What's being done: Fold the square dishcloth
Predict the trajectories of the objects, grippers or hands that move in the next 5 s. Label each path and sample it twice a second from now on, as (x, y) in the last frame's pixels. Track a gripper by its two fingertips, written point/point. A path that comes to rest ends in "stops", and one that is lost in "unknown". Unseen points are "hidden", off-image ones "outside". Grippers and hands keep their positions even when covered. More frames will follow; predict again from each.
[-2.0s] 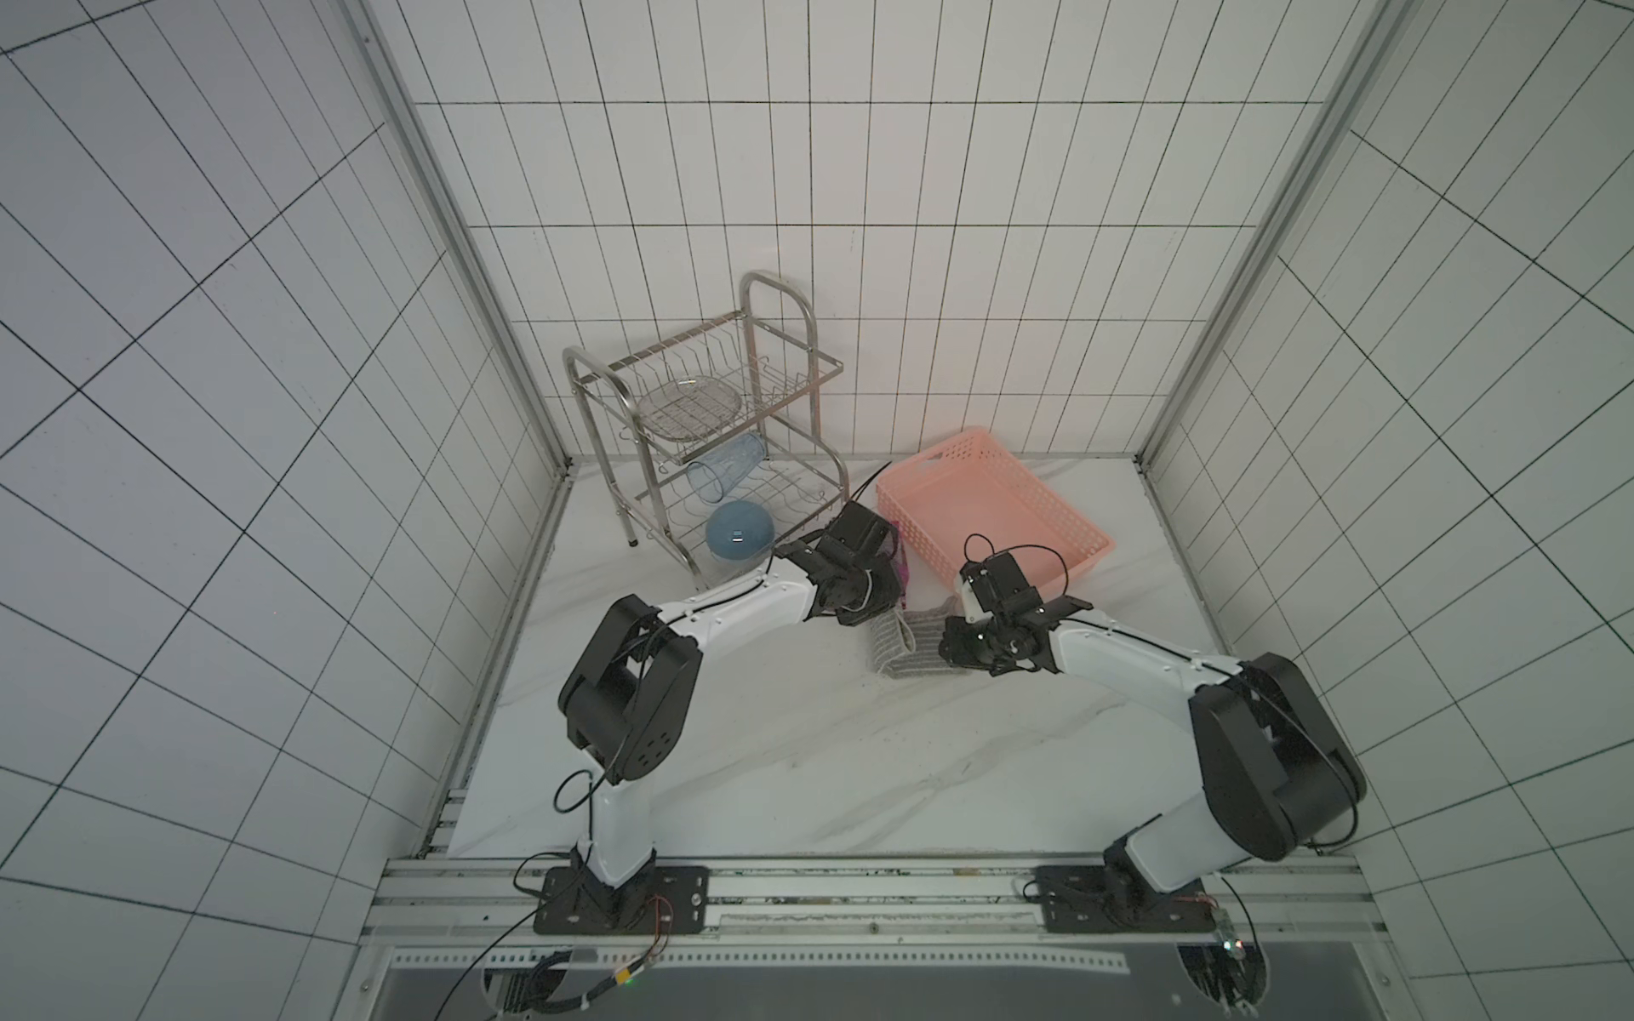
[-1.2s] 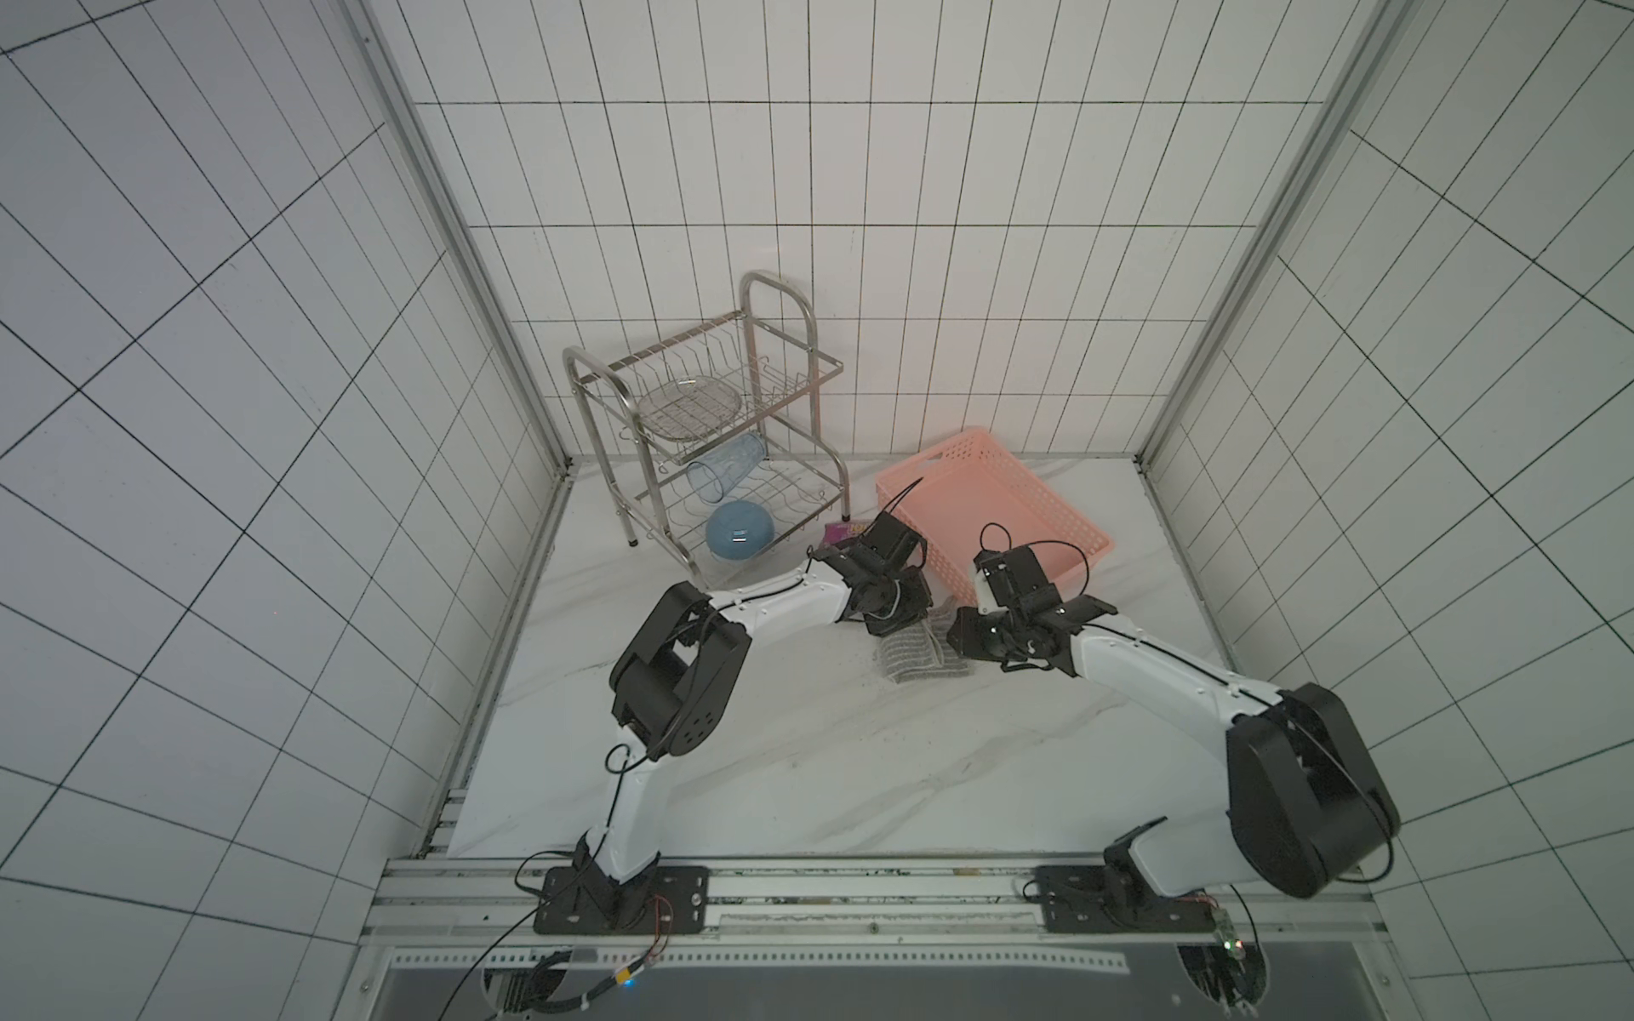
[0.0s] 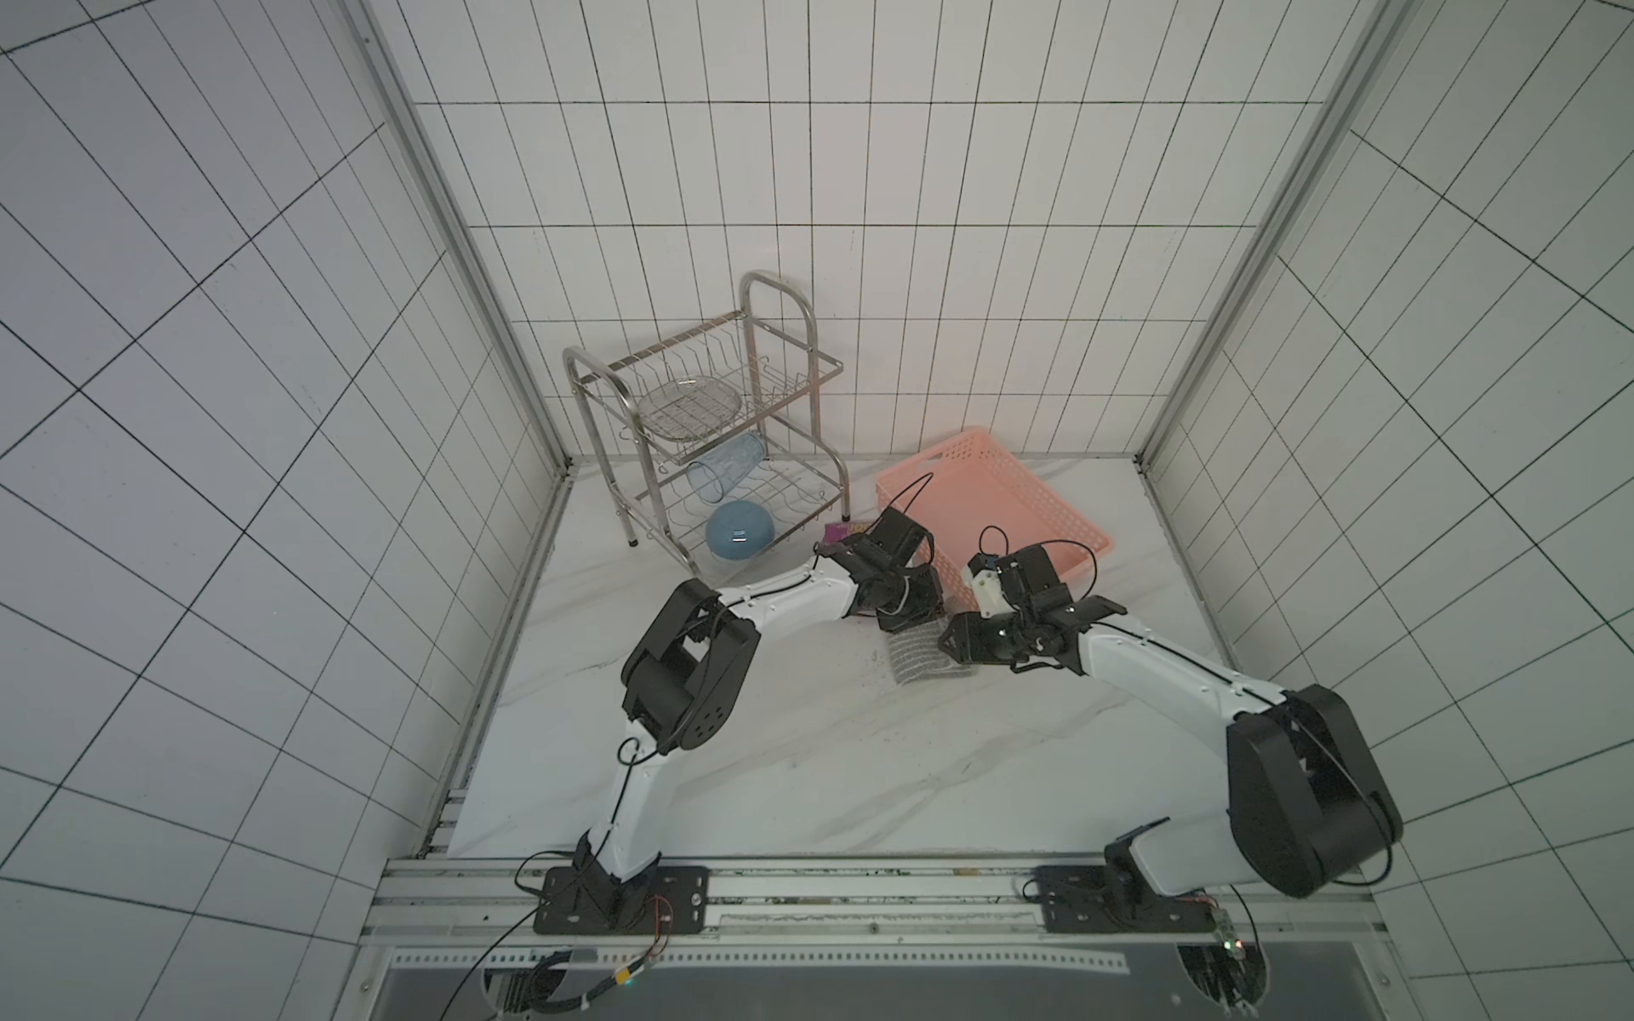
grey striped dishcloth: (927, 643) (929, 646) (936, 645) (941, 645) (936, 652) (928, 660) (916, 670) (914, 674) (917, 674) (922, 668) (926, 660)
robot's left gripper: (943, 615)/(944, 614) (939, 618)/(954, 612) (920, 607)/(946, 597) (914, 631)/(937, 624) (914, 638)/(934, 631) (893, 649)/(913, 641) (862, 642)/(884, 634) (872, 648)/(893, 641) (879, 650)/(900, 644) (881, 655)/(900, 648) (868, 652)/(888, 644)
robot's right gripper: (939, 643)/(960, 644) (951, 643)/(953, 643) (966, 641)/(968, 642) (970, 631)/(975, 632) (972, 642)/(988, 643) (969, 652)/(977, 653) (944, 683)/(956, 685) (940, 653)/(958, 655) (938, 660)/(950, 661) (948, 652)/(948, 652) (952, 648)/(966, 648)

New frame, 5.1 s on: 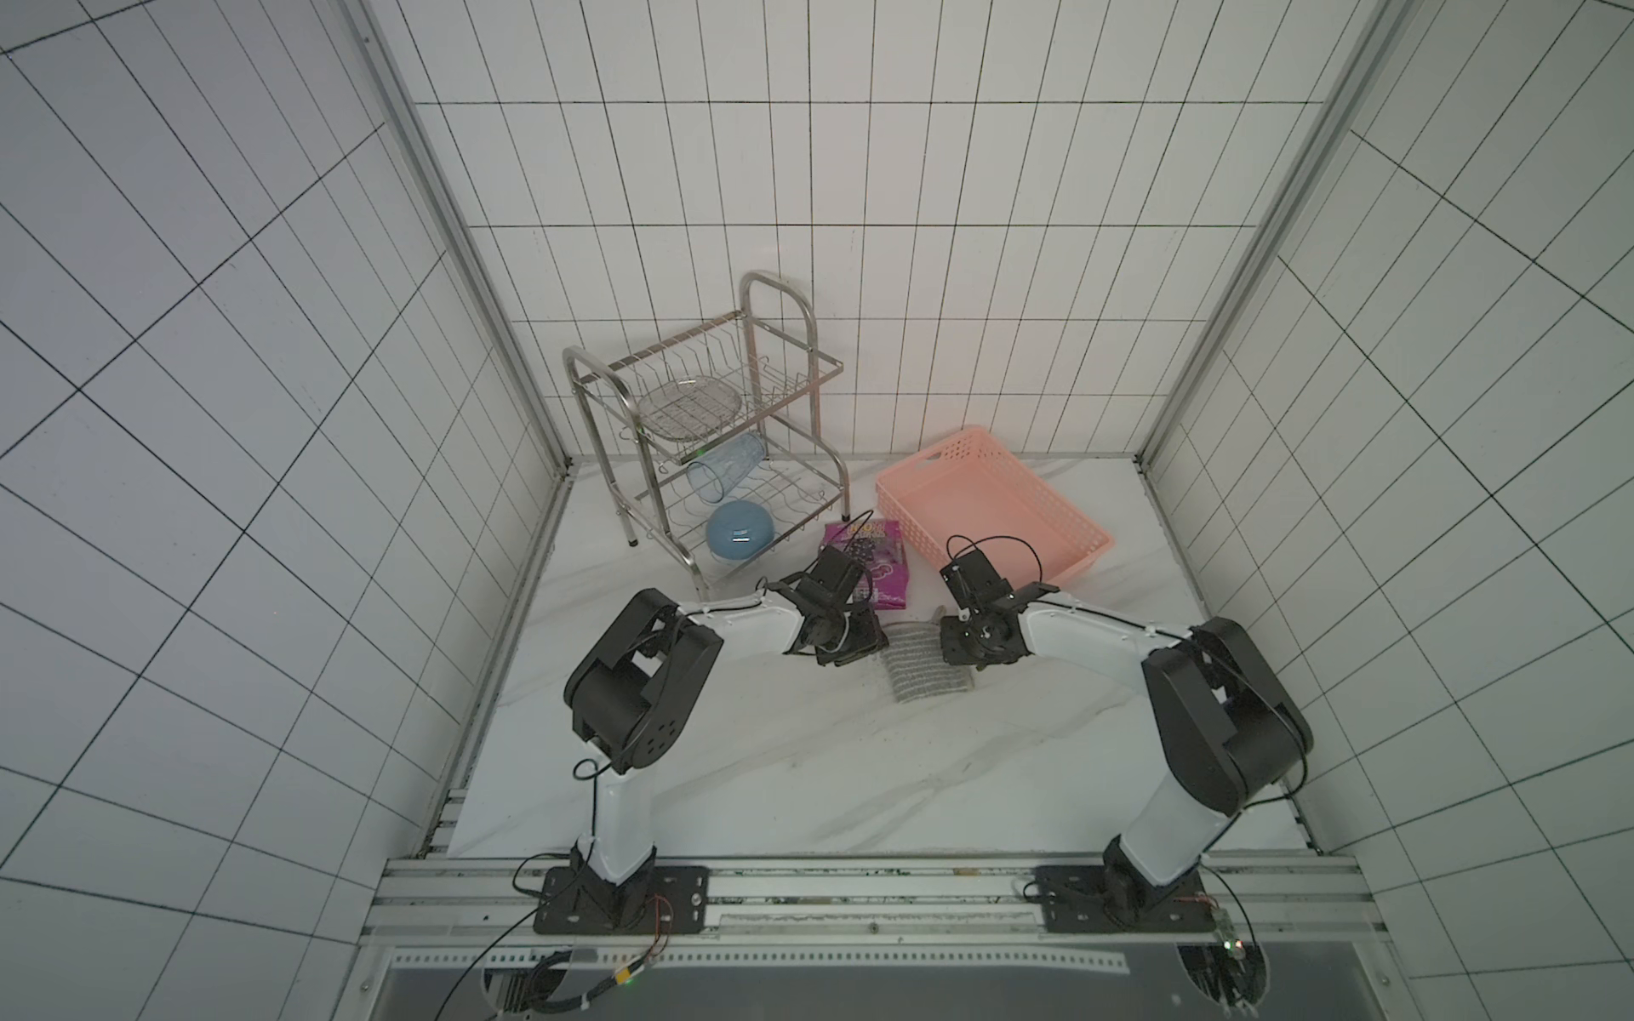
robot's left gripper: (869, 652)/(888, 644) (877, 642)/(897, 634) (900, 646)/(919, 639) (905, 646)/(923, 640) (905, 645)/(923, 638) (904, 643)/(926, 635) (876, 590)/(924, 578) (665, 588)/(726, 560) (594, 606)/(659, 584) (611, 598)/(673, 584) (610, 570)/(671, 557)
robot's right gripper: (952, 648)/(971, 648) (952, 646)/(959, 647) (936, 673)/(940, 675) (943, 678)/(949, 680) (947, 693)/(954, 695) (959, 687)/(968, 690) (1013, 633)/(1050, 645) (1101, 597)/(1172, 630) (1126, 615)/(1196, 647) (1100, 610)/(1164, 633) (1076, 589)/(1137, 602)

